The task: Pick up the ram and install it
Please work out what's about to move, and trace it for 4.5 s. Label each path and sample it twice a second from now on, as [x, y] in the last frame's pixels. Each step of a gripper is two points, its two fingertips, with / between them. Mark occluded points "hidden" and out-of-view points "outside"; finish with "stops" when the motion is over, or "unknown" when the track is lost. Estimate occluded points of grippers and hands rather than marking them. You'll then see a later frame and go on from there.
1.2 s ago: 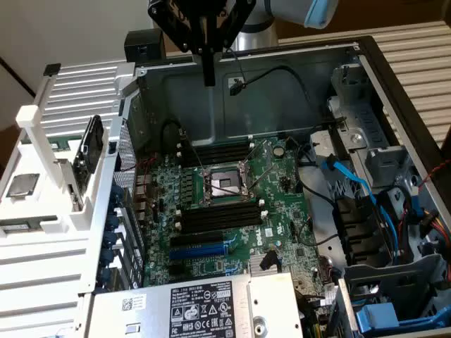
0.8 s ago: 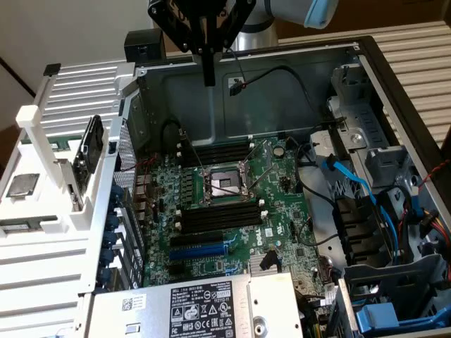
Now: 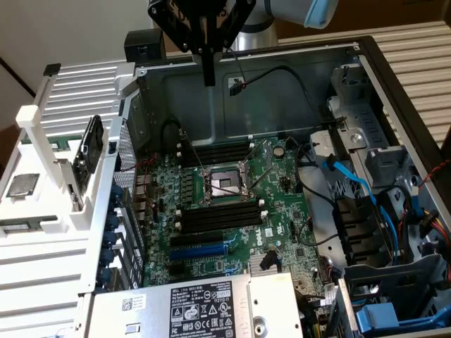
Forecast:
black robot gripper: [207, 86]/[213, 85] [195, 87]/[200, 87] [182, 89]/[187, 88] [169, 90]/[175, 90] [153, 92]/[159, 92] [136, 95]/[141, 94] [119, 97]/[125, 96] [104, 99]/[109, 99] [87, 102]/[92, 101] [73, 104]/[79, 103]

